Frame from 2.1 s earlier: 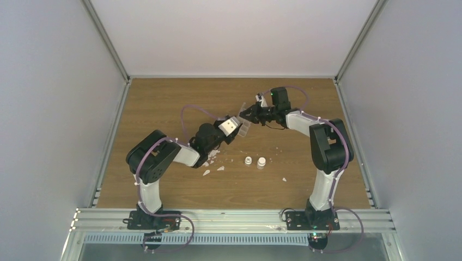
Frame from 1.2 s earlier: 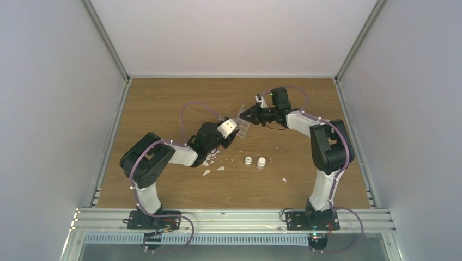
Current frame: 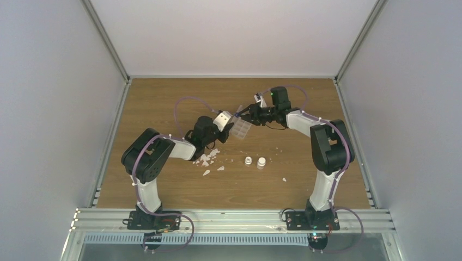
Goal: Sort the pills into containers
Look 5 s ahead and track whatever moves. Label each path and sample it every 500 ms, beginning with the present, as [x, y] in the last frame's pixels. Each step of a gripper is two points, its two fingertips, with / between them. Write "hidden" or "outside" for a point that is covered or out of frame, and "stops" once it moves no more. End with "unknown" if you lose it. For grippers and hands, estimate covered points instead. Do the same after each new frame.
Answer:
clear plastic pill organizer: [240, 123] [240, 123] [238, 122] [236, 123] [236, 132] stops
left gripper: [231, 118]/[235, 123] [227, 118]/[231, 123] [226, 118]/[230, 123] [222, 118]/[225, 121] [223, 117]/[226, 120] [223, 108]/[228, 112] [223, 99]/[230, 105] [222, 100]/[226, 110] [213, 101]/[218, 109] [172, 85]/[180, 84] [161, 80]/[171, 79]
right gripper: [238, 114]/[240, 118] [245, 112]/[247, 115] [244, 117]/[245, 120] [244, 125]/[244, 127] [242, 134]/[243, 137] [244, 127]/[246, 131] [246, 120]/[248, 125] [240, 152]/[245, 158] [243, 161]/[248, 167] stops

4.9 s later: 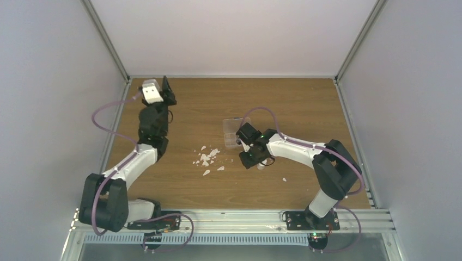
small white pill bottle: hidden hidden hidden hidden hidden [247, 161] [247, 153] [248, 142] stops
left gripper: [156, 78]/[165, 76] [183, 87]/[192, 93] [190, 89]/[199, 97] [185, 87]/[195, 92] [185, 87]/[194, 91] [192, 92]/[201, 97] [210, 106]/[216, 113] [232, 125]/[235, 135] [242, 134]/[244, 145] [245, 134]/[246, 144] [247, 134]/[248, 143]
right gripper: [241, 162]/[247, 169] [241, 162]/[247, 169] [241, 161]/[247, 168] [242, 159]/[247, 166] [242, 159]/[247, 165] [242, 158]/[247, 164] [243, 150]/[248, 157] [246, 138]/[251, 145] stops

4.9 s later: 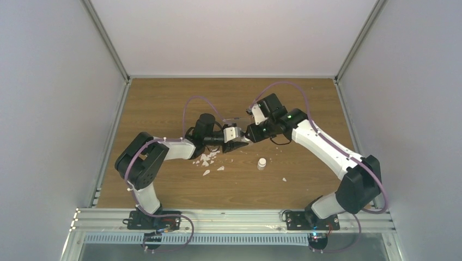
small white pill bottle: [246, 139] [245, 139] [240, 141] [238, 134] [236, 118] [230, 123] [224, 138] stops
left gripper: [247, 134]/[248, 143] [245, 134]/[247, 143] [241, 137]/[240, 146] [238, 131]/[240, 140] [235, 117]/[240, 124] [228, 123]/[235, 128] [221, 139]/[227, 144] stops
right gripper: [245, 135]/[252, 143] [244, 135]/[251, 143] [239, 137]/[246, 144] [241, 122]/[245, 128] [240, 109]/[243, 116] [241, 108]/[236, 113] [236, 123]/[230, 129] [228, 126]/[223, 132] [225, 127]/[221, 134] stops

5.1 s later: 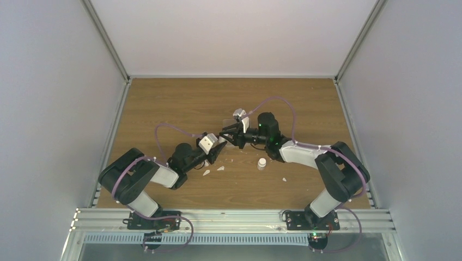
small white pill bottle: [222, 138] [222, 138] [222, 138] [223, 139] [225, 144] [228, 152] [225, 143] stops
left gripper: [220, 137]/[227, 142] [221, 136]/[227, 143] [222, 137]/[227, 143] [222, 138]/[228, 144] [227, 143]/[230, 151] [230, 149]/[233, 159] [225, 139]/[230, 147] [223, 137]/[229, 143] [222, 136]/[227, 143] [221, 136]/[226, 142] [222, 139]/[227, 146]
right gripper: [222, 128]/[219, 134] [218, 134]/[220, 141] [220, 133]/[221, 140] [222, 134]/[222, 141] [224, 140]/[222, 147] [226, 145]/[225, 155] [227, 127]/[223, 136] [222, 126]/[218, 134] [221, 129]/[218, 136] [219, 131]/[219, 137] [219, 136]/[220, 143]

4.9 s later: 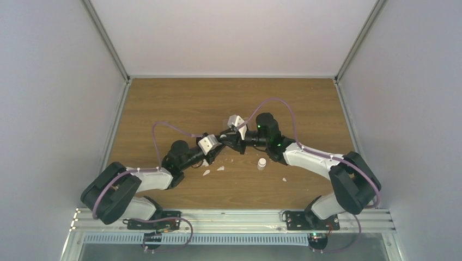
small white pill bottle: [222, 138] [223, 149] [220, 144] [223, 134] [225, 125] [223, 121] [219, 122] stops
left gripper: [221, 136]/[227, 143] [224, 145]/[229, 153] [221, 140]/[226, 148] [223, 131]/[229, 138] [224, 123]/[231, 129] [222, 120]/[229, 125] [218, 120]/[224, 125] [216, 121]/[222, 126] stops
right gripper: [219, 133]/[219, 139] [223, 145]/[226, 154] [235, 136]/[240, 146] [245, 97]/[248, 105] [255, 79]/[255, 85] [251, 96]/[246, 99] [232, 108]/[225, 112] [220, 113]/[215, 119] [217, 116]/[214, 121] stops

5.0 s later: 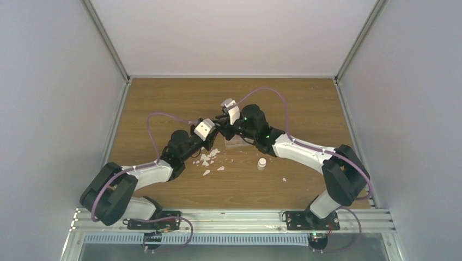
small white pill bottle: [217, 123] [218, 130] [219, 134] [217, 133] [214, 131] [211, 129] stops
left gripper: [214, 122]/[220, 128] [217, 129]/[222, 136] [218, 132]/[222, 140] [216, 129]/[221, 137] [213, 128]/[220, 134] [209, 126]/[217, 132] stops
right gripper: [216, 117]/[214, 122] [216, 125]/[215, 132] [216, 129]/[216, 138] [217, 123]/[215, 133] [215, 118]/[211, 126] [212, 117]/[208, 124] [210, 117]/[205, 124] [210, 118]/[206, 125] stops

